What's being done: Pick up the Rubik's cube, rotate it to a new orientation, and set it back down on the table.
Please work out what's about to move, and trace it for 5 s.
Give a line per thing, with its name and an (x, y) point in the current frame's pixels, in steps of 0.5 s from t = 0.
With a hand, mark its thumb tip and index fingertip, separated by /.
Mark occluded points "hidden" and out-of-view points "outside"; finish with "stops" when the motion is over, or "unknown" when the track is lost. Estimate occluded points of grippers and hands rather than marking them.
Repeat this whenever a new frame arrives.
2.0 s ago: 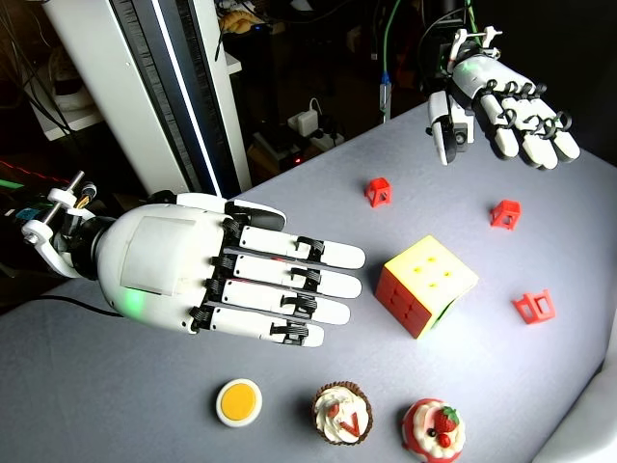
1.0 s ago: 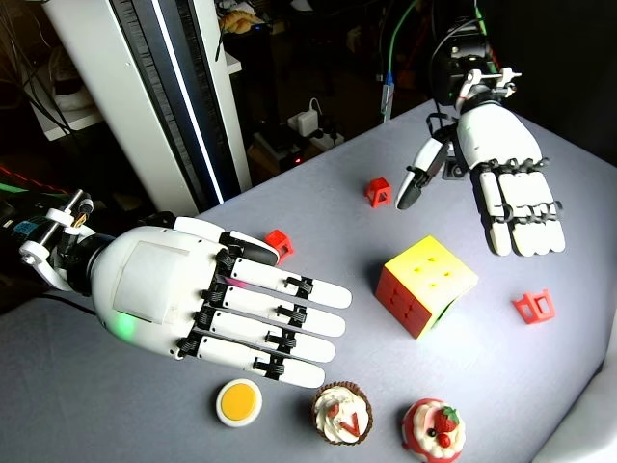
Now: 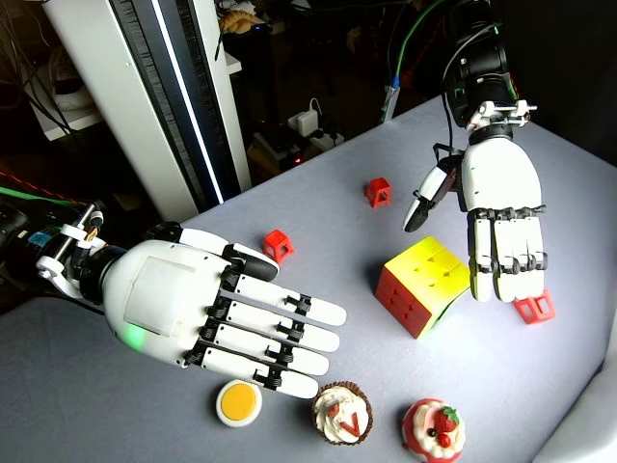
Rubik's cube: (425, 287) (425, 287) (425, 287) (425, 287) (424, 285) (420, 279) (417, 272) (422, 267) (422, 264) (418, 258) (420, 250)
left robot hand: (277, 272)/(344, 316) (276, 273)/(342, 318) (275, 274)/(341, 321) (275, 275)/(339, 322) (275, 275)/(339, 322) (273, 276)/(338, 323) (270, 279)/(334, 325) (271, 282)/(337, 313) (294, 271)/(363, 295) (335, 262)/(410, 281) (353, 259)/(430, 276)
right robot hand: (408, 230)/(483, 299) (403, 235)/(478, 307) (399, 241)/(473, 314) (398, 246)/(469, 319) (406, 250)/(467, 313) (403, 244)/(457, 302) (403, 236)/(446, 292) (408, 231)/(450, 281) (407, 226)/(450, 273) (403, 217)/(446, 262) (401, 208)/(450, 248)

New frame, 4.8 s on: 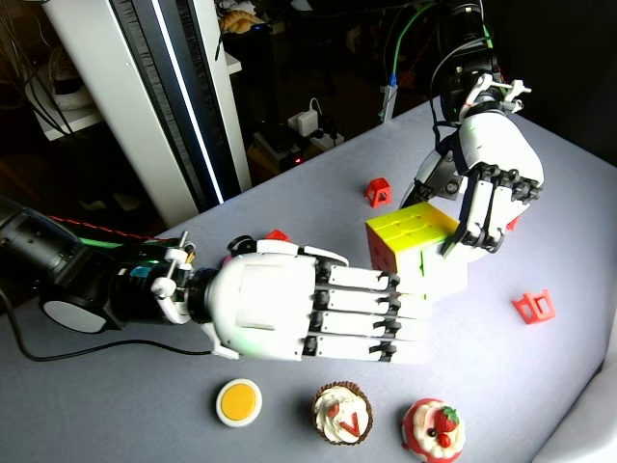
Rubik's cube: (416, 254) (425, 245) (431, 245) (436, 245) (445, 243) (449, 241) (452, 241) (447, 243) (438, 251) (430, 257) (429, 259)
left robot hand: (347, 266)/(422, 287) (362, 247)/(441, 259) (362, 246)/(435, 259) (361, 241)/(430, 253) (356, 214)/(428, 224) (341, 184)/(412, 188) (331, 181)/(401, 182) (327, 180)/(396, 181) (319, 171)/(395, 169) (313, 164)/(395, 161) (313, 164)/(396, 163)
right robot hand: (401, 212)/(444, 255) (401, 202)/(459, 238) (406, 201)/(461, 234) (411, 201)/(463, 231) (414, 202)/(470, 231) (418, 201)/(476, 231) (418, 201)/(480, 231) (416, 205)/(476, 237) (410, 214)/(463, 252) (408, 220)/(457, 265) (414, 222)/(464, 270)

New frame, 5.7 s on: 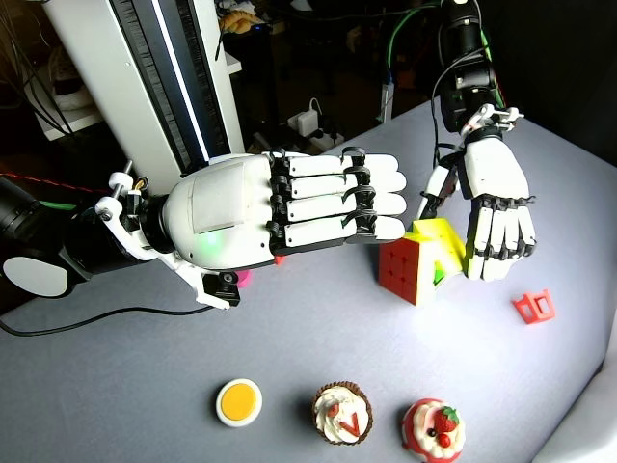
Rubik's cube: (427, 260) (427, 259) (426, 258) (423, 258) (420, 257) (417, 254) (414, 251) (411, 250) (410, 249) (409, 250) (411, 255)
left robot hand: (312, 163)/(396, 164) (311, 164)/(395, 166) (310, 166)/(393, 169) (310, 166)/(393, 169) (310, 166)/(393, 169) (307, 173)/(386, 178) (304, 179)/(379, 188) (304, 183)/(375, 195) (306, 184)/(376, 196) stops
right robot hand: (421, 225)/(473, 278) (418, 219)/(463, 265) (415, 214)/(453, 252) (395, 193)/(432, 246) (374, 172)/(412, 240) (364, 168)/(405, 232) (354, 164)/(398, 225) (348, 160)/(392, 219) (349, 157)/(388, 215) (351, 158)/(385, 214) (357, 169)/(388, 220)

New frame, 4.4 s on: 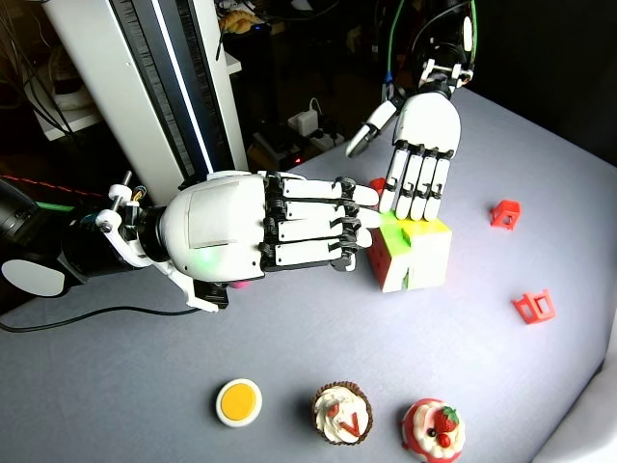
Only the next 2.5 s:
left robot hand: (308, 184)/(377, 198) (308, 185)/(377, 200) (308, 186)/(378, 201) (296, 177)/(369, 189) (284, 168)/(360, 177) (272, 159)/(351, 165)
right robot hand: (349, 155)/(385, 212) (357, 168)/(388, 219) (360, 173)/(389, 224) (382, 152)/(438, 184) (405, 131)/(487, 144) (427, 110)/(535, 104)

